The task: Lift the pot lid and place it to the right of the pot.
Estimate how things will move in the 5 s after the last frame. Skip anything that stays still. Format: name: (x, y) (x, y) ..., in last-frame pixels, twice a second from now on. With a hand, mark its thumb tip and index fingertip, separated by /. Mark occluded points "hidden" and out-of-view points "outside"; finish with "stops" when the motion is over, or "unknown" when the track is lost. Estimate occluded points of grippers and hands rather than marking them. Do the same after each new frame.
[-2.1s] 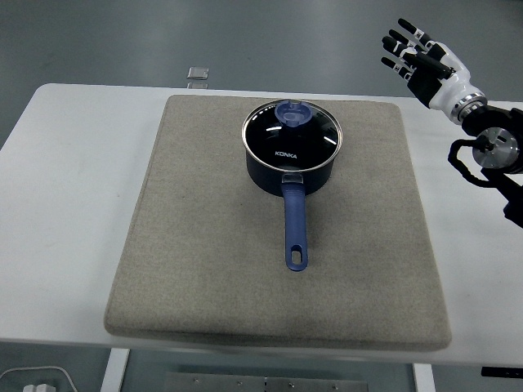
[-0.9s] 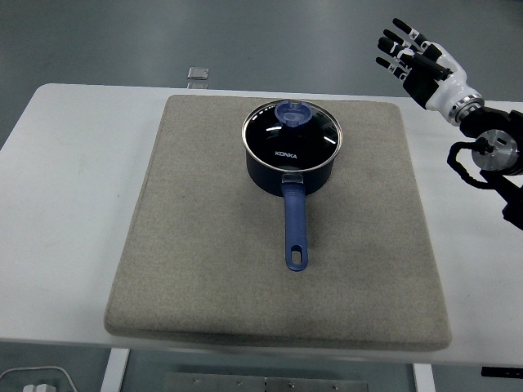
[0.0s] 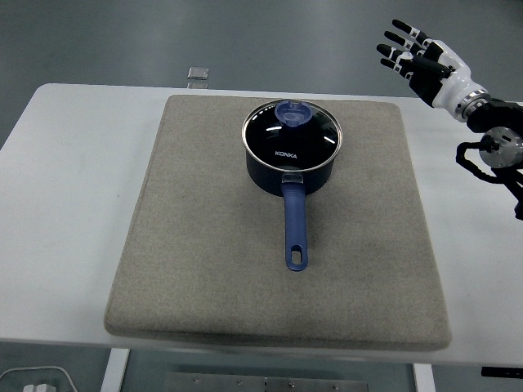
white and black five-fingered robot hand: (378, 47)/(393, 22) (342, 46)/(351, 2) (327, 67)/(321, 8) (320, 77)/(295, 17) (327, 112)/(285, 66) (320, 126)/(271, 92) (322, 130)/(273, 97) (323, 133)/(274, 102) (320, 130)/(272, 103) (310, 130)/(263, 104) (310, 129)/(265, 104)

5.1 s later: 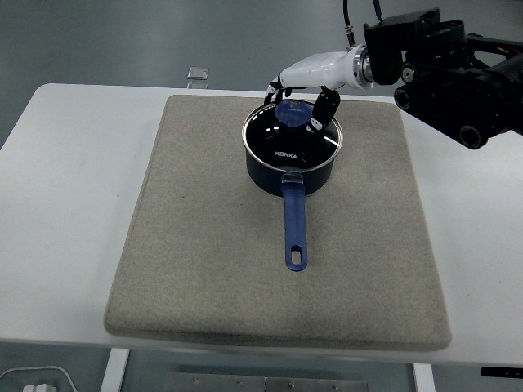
glass pot lid with blue knob: (292, 135) (292, 135) (292, 135) (292, 135) (293, 135) (297, 126) (334, 107) (379, 104) (406, 123) (403, 142) (393, 157)
white and black five-fingered robot hand: (310, 129)/(266, 105) (309, 128)/(270, 108) (309, 129)/(272, 109) (309, 129)/(272, 109) (310, 130)/(273, 105) (312, 120)/(278, 97) (348, 100)/(317, 80) (390, 98)/(364, 77) (416, 118)/(393, 96) (413, 139)/(392, 118) (402, 155)/(381, 133)

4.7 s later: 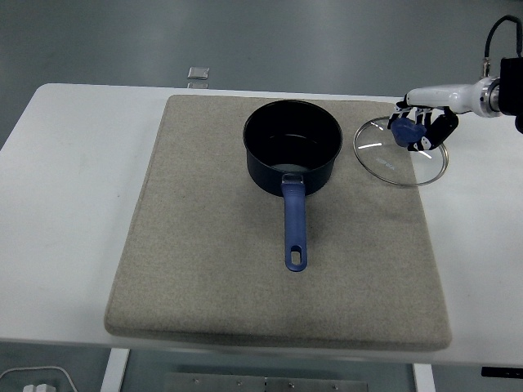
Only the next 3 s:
glass pot lid with blue knob: (400, 150) (387, 162) stops
white and black five-fingered robot hand: (409, 148)/(389, 127) (396, 160)/(375, 138) (398, 161)/(369, 125) (374, 118)/(354, 72) (362, 75)/(355, 26) (364, 40)/(370, 3) (364, 30)/(374, 4)

